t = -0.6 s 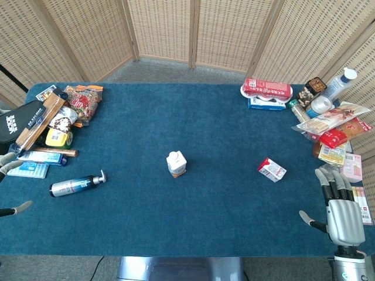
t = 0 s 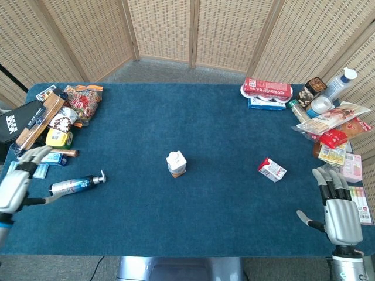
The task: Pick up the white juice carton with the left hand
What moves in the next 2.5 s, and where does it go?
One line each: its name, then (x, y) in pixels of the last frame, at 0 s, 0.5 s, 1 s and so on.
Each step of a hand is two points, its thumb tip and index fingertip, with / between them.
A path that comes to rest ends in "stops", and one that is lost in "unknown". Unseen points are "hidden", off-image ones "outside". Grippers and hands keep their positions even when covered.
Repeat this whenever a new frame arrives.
white juice carton: (176, 164) (176, 164) (176, 164) (176, 164) (177, 164) (171, 156)
left hand: (61, 195)/(52, 148) (127, 184)/(126, 140) (161, 179)/(161, 137) (178, 178)/(178, 138) (187, 175)/(185, 153) (185, 166)/(181, 149)

